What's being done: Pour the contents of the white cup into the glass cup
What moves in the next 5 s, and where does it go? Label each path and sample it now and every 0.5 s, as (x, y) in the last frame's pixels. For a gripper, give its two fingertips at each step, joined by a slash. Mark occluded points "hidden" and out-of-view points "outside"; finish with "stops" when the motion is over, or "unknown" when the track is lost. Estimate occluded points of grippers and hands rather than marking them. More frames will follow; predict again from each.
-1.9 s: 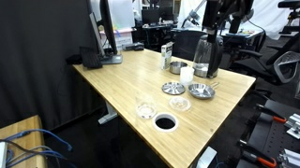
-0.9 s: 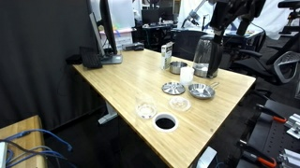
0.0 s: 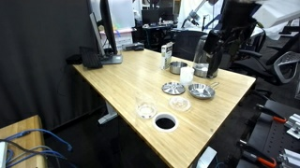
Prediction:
gripper: (230, 53)/(210, 61) (224, 51)/(204, 57) (218, 68)/(199, 73) (214, 71)/(195, 76) (214, 71)/(195, 75) (207, 74)/(189, 78) (202, 76)/(185, 80) (199, 79)/(185, 82) (195, 82)/(190, 83) (194, 83)/(192, 83) (192, 82)/(191, 83)

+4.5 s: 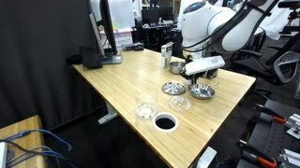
white cup: (188, 76) (187, 74) (184, 70) (181, 66) (181, 67) (175, 67) (169, 67) (160, 68) (158, 66) (159, 69) (161, 74)
gripper: (194, 83)/(192, 83) (192, 82)/(190, 82) (187, 67)/(186, 68) (193, 72)/(193, 73) (194, 72)/(193, 74) (191, 72)/(190, 73) (185, 72)/(185, 73) (175, 67)/(175, 69) (173, 64)/(173, 66) (173, 64)/(173, 66) (176, 71)/(177, 73)

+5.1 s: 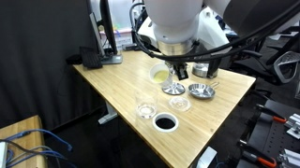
white cup: (161, 75) (155, 71) (151, 71) hidden hidden hidden hidden hidden hidden hidden hidden
gripper: (176, 71)/(177, 73) (167, 65)/(168, 67) (160, 62)/(161, 64) (159, 60)/(161, 61) (162, 61)/(163, 63) (161, 63)/(162, 65) (158, 62)/(159, 64) (154, 62)/(156, 63) (153, 58)/(154, 60) (153, 57)/(155, 59) (154, 56)/(155, 57)

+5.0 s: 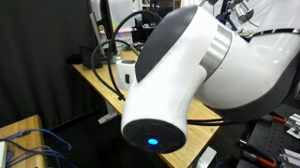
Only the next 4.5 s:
white cup: hidden hidden hidden (160, 81) (164, 85) (160, 88) (159, 88) (165, 90) (162, 90) (161, 94)
clear glass cup: hidden hidden hidden (146, 104) (145, 103) (141, 106) stops
gripper: (154, 56)/(155, 57) (158, 59)/(160, 61) (164, 70)/(165, 72) (174, 75)/(174, 77) (180, 87)/(180, 89) (177, 93)/(176, 95) (174, 94)/(173, 95) (180, 98)/(179, 100) (175, 99)/(174, 100) (175, 97)/(170, 102)

